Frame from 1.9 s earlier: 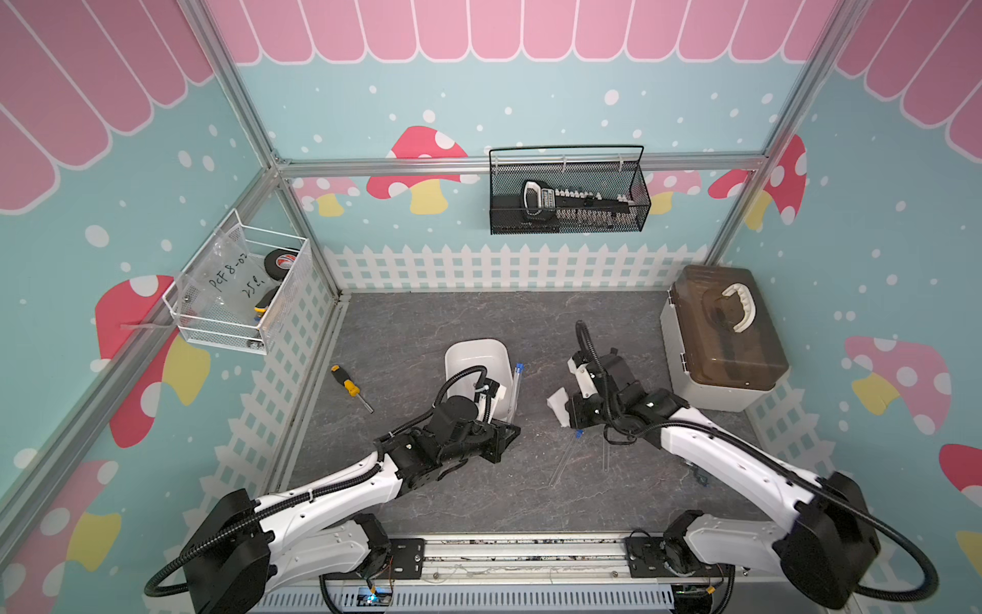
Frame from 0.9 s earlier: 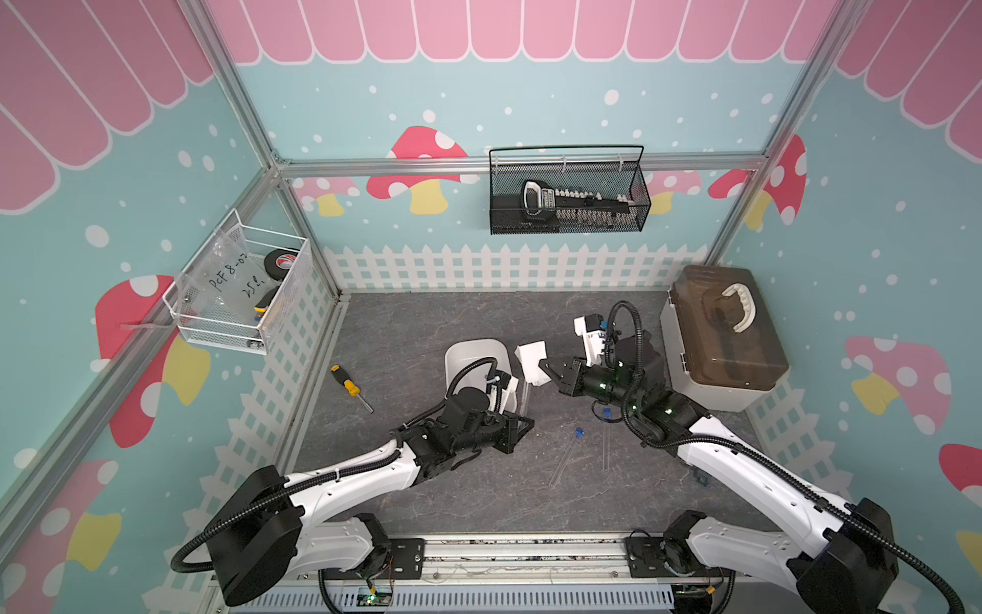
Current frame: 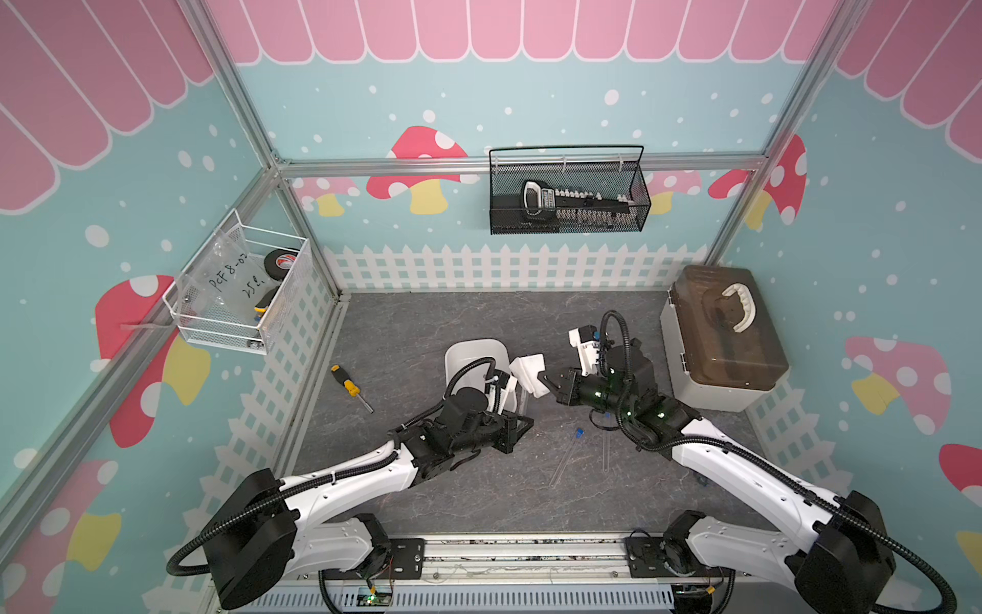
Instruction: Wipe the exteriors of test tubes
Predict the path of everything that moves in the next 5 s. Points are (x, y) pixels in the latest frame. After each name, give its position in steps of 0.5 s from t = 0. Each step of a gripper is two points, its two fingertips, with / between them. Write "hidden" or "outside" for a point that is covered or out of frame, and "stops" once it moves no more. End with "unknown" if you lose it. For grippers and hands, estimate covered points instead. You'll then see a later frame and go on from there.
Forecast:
white wiping cloth: (529, 375) (527, 375) (525, 375) (524, 379) (523, 384) (521, 389) stops
robot's right gripper: (539, 375)/(540, 375) (530, 376)/(534, 376) (526, 375)/(529, 375) (525, 379)/(527, 379) (524, 386)/(526, 386) (519, 394)/(523, 393) (513, 397)/(517, 397) (514, 394)/(518, 394) (513, 389)/(517, 389) (517, 382)/(521, 382) (515, 399)/(519, 399)

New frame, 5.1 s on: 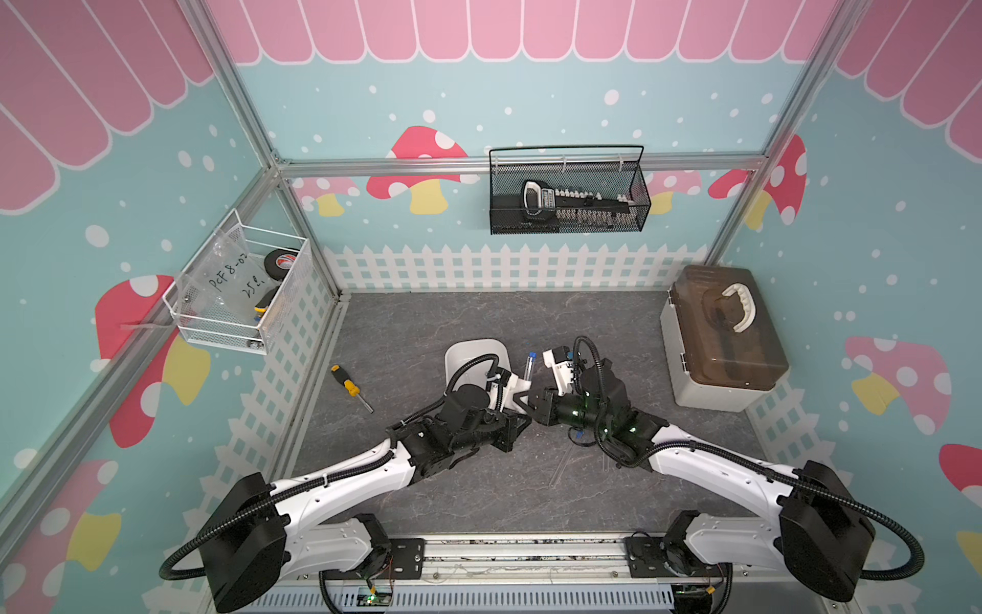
white wiping cloth: (517, 393) (522, 371) (517, 393) (519, 382) (520, 375) (520, 393) (525, 396) (525, 410) (525, 418) (525, 420) (525, 409)
robot's left gripper: (527, 418)/(530, 420) (527, 418)/(530, 420) (525, 419)/(528, 420) (526, 419)/(529, 421) (526, 418)/(529, 420) (522, 414)/(532, 418) (503, 404)/(516, 409) (521, 377)/(533, 382) (535, 383)/(541, 385) (532, 373)/(535, 375) (528, 378)/(531, 379)
robot's right gripper: (515, 395)/(519, 395) (520, 367)/(524, 367) (512, 402)/(516, 401) (520, 366)/(524, 366) (516, 381)/(520, 380) (518, 397)/(521, 397) (522, 396)/(525, 395) (522, 412)/(525, 411) (520, 417)/(523, 416) (521, 425)/(524, 423) (521, 408)/(525, 407)

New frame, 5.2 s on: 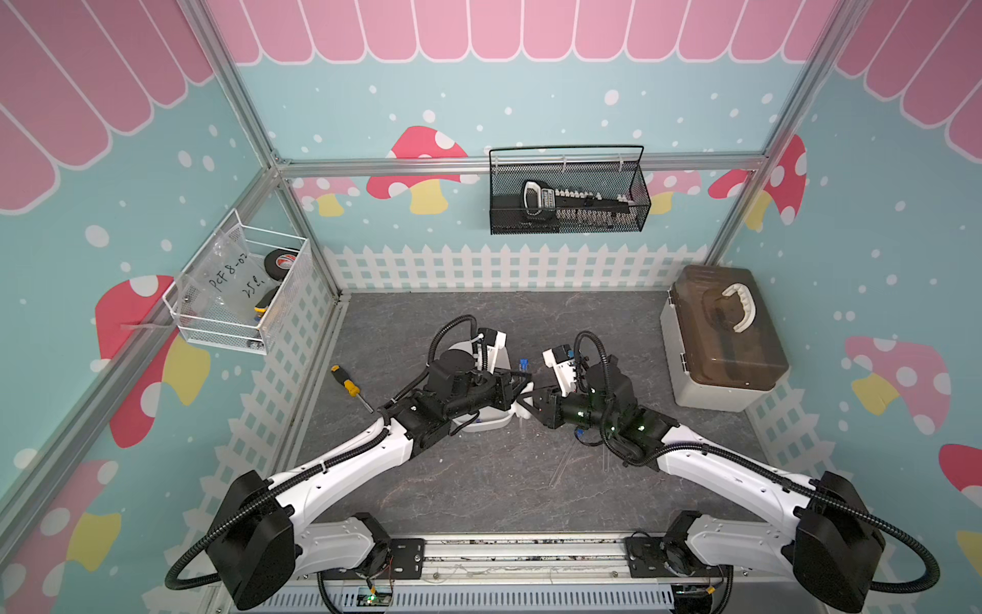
white wiping cloth: (525, 401) (520, 415) (516, 421) (513, 418) (513, 411) (511, 405) (510, 413) (512, 402) (511, 427) (511, 401) (504, 423)
robot's right gripper: (517, 398)/(521, 397) (515, 425)/(519, 424) (511, 401)/(515, 400) (509, 412)/(512, 411) (508, 415)/(512, 414) (505, 404)/(509, 403) (508, 419)/(511, 418) (506, 395)/(510, 394) (510, 430)/(514, 429) (505, 391)/(509, 390) (502, 419)/(506, 417)

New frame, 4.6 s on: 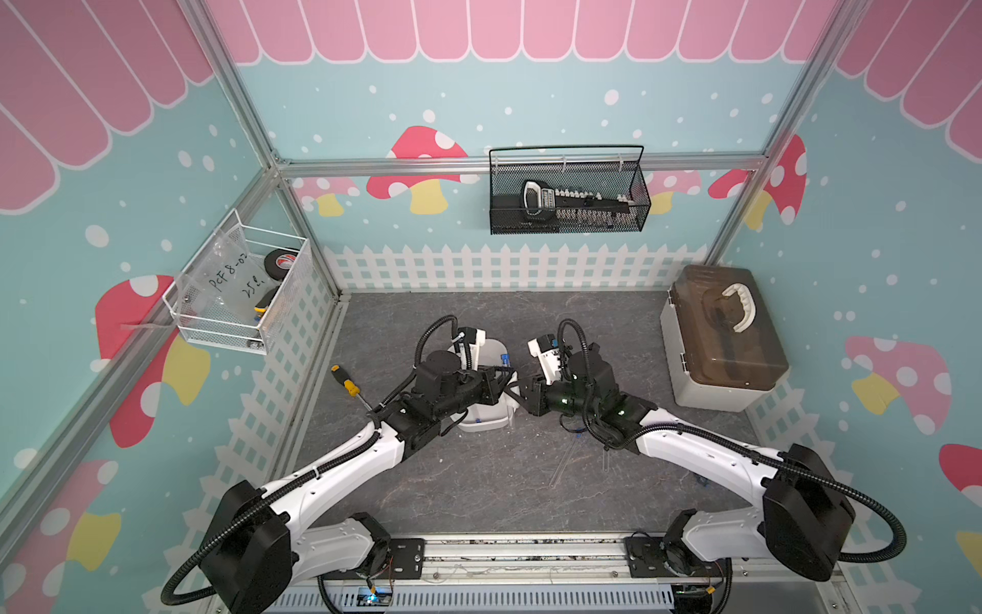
white wiping cloth: (511, 396) (503, 427) (516, 450) (531, 444) (545, 436) (560, 433) (574, 425) (603, 406) (622, 400) stops
blue-capped test tube: (508, 387) (505, 390) (497, 385) (487, 385) (498, 390) stops
robot's left gripper: (510, 371)/(513, 372) (508, 376)/(511, 376) (498, 369)/(501, 369) (486, 366)/(490, 366) (493, 366)/(498, 365) (489, 369)/(497, 368) (518, 408)/(529, 411) (549, 463)/(561, 471) (559, 479)/(571, 488) (554, 478)/(565, 487) (555, 463)/(567, 473)
robot's right gripper: (504, 388)/(508, 386) (502, 426)/(505, 425) (515, 450)/(519, 449) (530, 441)/(535, 440) (549, 435)/(553, 434) (561, 434)/(565, 433) (574, 422)/(579, 422) (602, 405)/(608, 407) (621, 398)/(627, 400) stops

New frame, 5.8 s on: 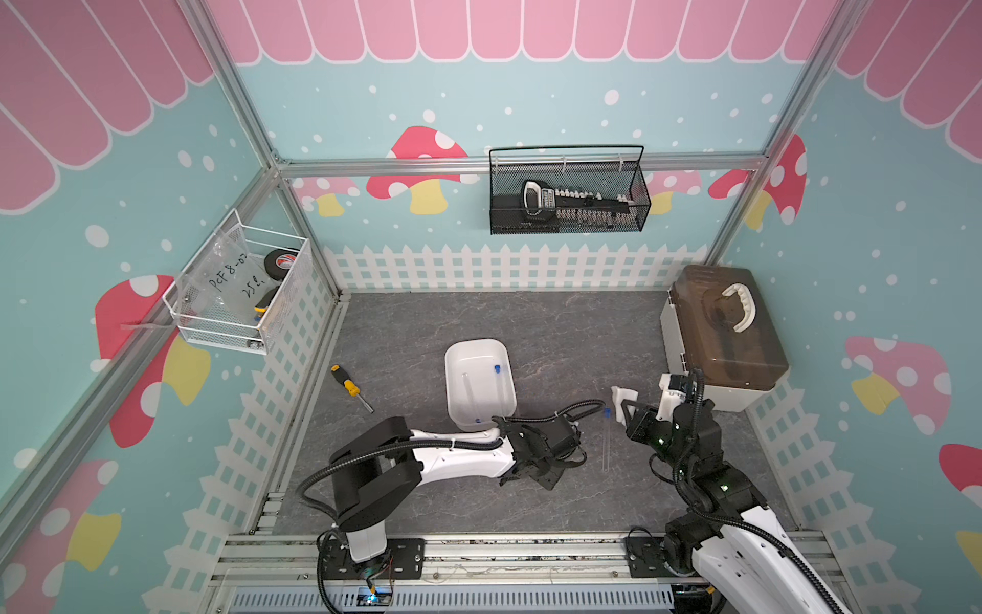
white wiping cloth: (623, 402) (617, 404) (611, 407) (610, 408) (609, 408) (605, 407) (589, 385) (562, 368) (557, 378) (554, 387) (552, 390)
blue-capped test tube: hidden hidden hidden hidden (532, 411) (540, 399) (554, 388) stops
robot's left gripper: (543, 461)/(555, 470) (522, 424)/(538, 429) (519, 431)/(535, 435) (524, 430)/(528, 431) (526, 434)/(529, 435) (534, 432)/(536, 433) (550, 423)/(551, 423) (553, 420)/(554, 421) (547, 419)/(548, 420) stops
robot's right gripper: (623, 402)/(628, 404) (613, 406)/(618, 407) (611, 404)/(616, 406) (611, 405)/(616, 406) (610, 406)/(615, 407) (605, 406)/(610, 406) (593, 384)/(596, 383) (569, 365)/(571, 364) (564, 375)/(568, 374) (558, 383)/(564, 382) (551, 385)/(557, 384)

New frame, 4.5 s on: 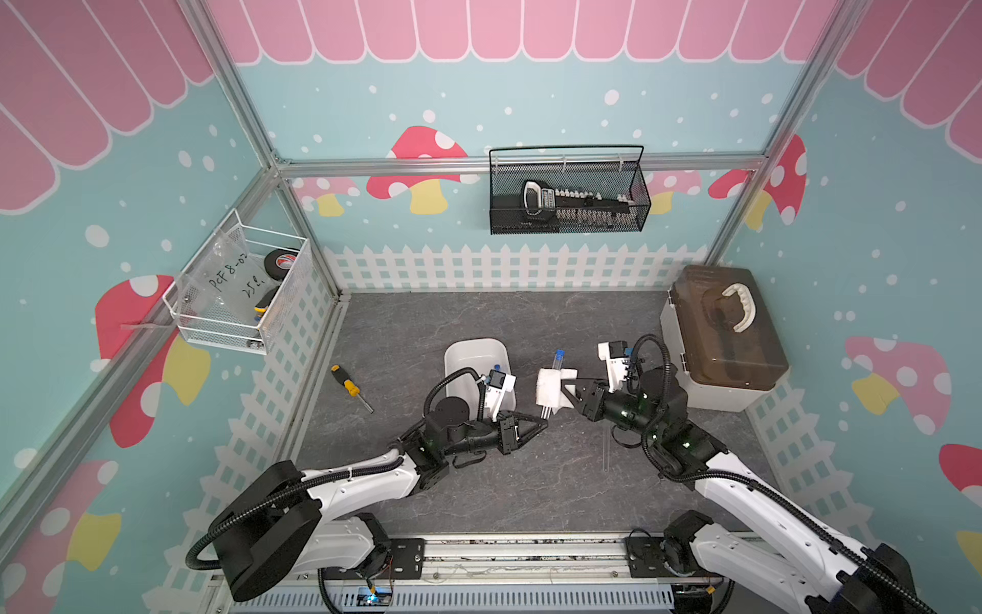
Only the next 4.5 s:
white wiping cloth: (554, 387) (552, 390) (549, 398) (547, 400) (545, 388) (546, 385) (543, 394) (539, 400) stops
robot's left gripper: (545, 423)/(547, 424) (545, 422)/(546, 423) (546, 423)/(548, 424) (541, 421)/(544, 423) (539, 414)/(542, 415) (540, 418)/(542, 419) (526, 420)/(529, 421) (522, 418)/(525, 419) (522, 413)/(524, 413) (519, 410)/(522, 411)
robot's right gripper: (558, 383)/(564, 382) (551, 385)/(557, 384) (536, 390)/(540, 389) (536, 392)/(541, 391) (530, 378)/(534, 376) (532, 374)/(541, 371) (533, 380)/(543, 378) (528, 385)/(540, 383) (530, 390)/(545, 389) (531, 388)/(547, 390)

